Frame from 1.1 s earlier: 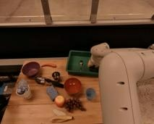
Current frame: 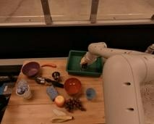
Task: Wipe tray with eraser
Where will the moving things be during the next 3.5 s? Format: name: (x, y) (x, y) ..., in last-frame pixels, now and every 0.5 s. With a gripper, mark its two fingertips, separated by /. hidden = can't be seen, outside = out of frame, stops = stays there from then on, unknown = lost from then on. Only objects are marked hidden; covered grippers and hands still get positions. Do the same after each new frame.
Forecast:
black eraser: (84, 66) (88, 67) (91, 67) (92, 64) (87, 64) (90, 64) (93, 64) (95, 65)
robot's right gripper: (85, 64)/(85, 64) (86, 67)/(86, 67) (92, 65)/(93, 65) (92, 63)/(93, 63) (86, 63)/(87, 64) (87, 67)/(88, 67) (96, 67)/(96, 67) (93, 63)/(94, 63)

